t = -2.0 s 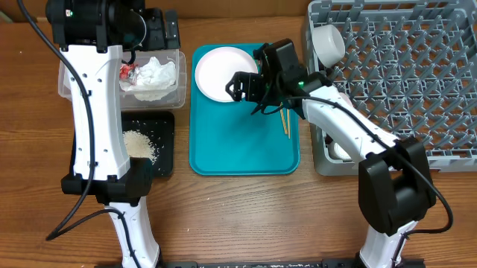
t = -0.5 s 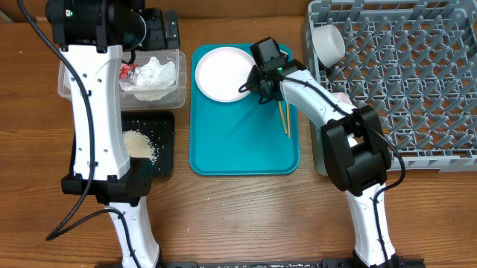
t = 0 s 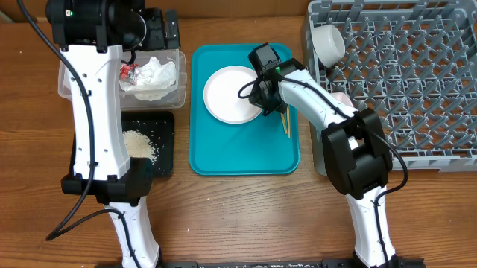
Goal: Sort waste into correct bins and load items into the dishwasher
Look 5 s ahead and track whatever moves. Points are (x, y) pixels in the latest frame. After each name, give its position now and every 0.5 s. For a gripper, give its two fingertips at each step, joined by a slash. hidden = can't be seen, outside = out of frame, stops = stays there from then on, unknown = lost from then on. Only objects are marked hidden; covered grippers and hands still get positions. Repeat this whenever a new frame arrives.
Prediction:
pale pink plate: (234, 95) (257, 68) (376, 13) (372, 36) (373, 41) stops
wooden chopstick: (278, 98) (278, 98) (278, 98) (278, 98) (278, 98) (278, 98) (278, 98) (278, 98) (276, 98) (271, 98) (267, 98)
robot's right gripper: (266, 104)/(266, 104) (297, 53)/(297, 53) (441, 11)/(441, 11) (414, 27)/(414, 27) (369, 37)/(411, 33) (303, 27)/(330, 25) (260, 78)/(277, 75) (274, 101)/(287, 99) (260, 107)/(293, 102) (260, 99)/(281, 93) (268, 107)/(280, 102)

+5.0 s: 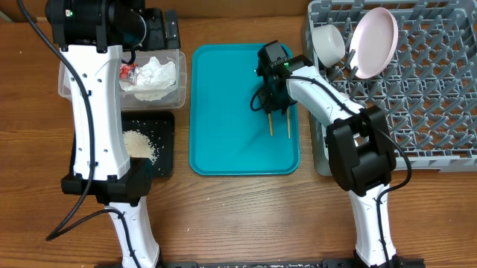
wooden chopstick: (267, 98) (287, 66) (313, 10) (351, 62) (372, 103) (359, 122) hidden (359, 122) stops
robot's right gripper: (268, 107)/(280, 102) (277, 117)/(277, 117) (332, 52)/(332, 52) (378, 73)/(378, 73) (368, 113)/(378, 113) (344, 59)/(367, 60) (265, 88)/(289, 80) (271, 103)/(290, 97) (279, 103)/(297, 99) (278, 101)/(295, 97) (278, 110)/(289, 107)

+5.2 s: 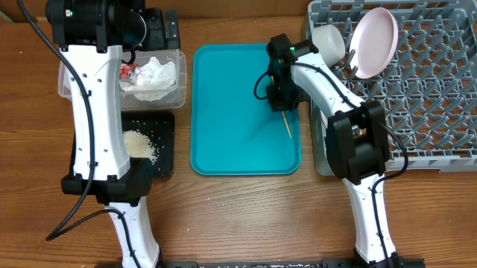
wooden chopstick: (280, 103) (295, 30) (352, 49) (370, 110) (364, 123) (360, 121) stops
robot's right gripper: (283, 110)/(283, 110) (290, 72)/(290, 72) (364, 58)/(365, 58) (379, 113)/(381, 113) (374, 110)/(385, 109) (362, 58)/(408, 62) (384, 64)/(436, 71) (385, 43)/(436, 50) (353, 130)/(392, 128) (337, 153)/(373, 151) (342, 151)/(379, 149)

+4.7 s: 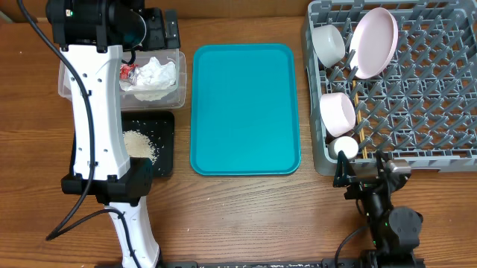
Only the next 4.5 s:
robot's left gripper: (131, 42)/(175, 35) (131, 42)/(175, 36) (130, 42)/(174, 36) (124, 19)/(170, 13) (120, 73)/(167, 73) (127, 147)/(169, 147) (132, 158)/(172, 159) stops

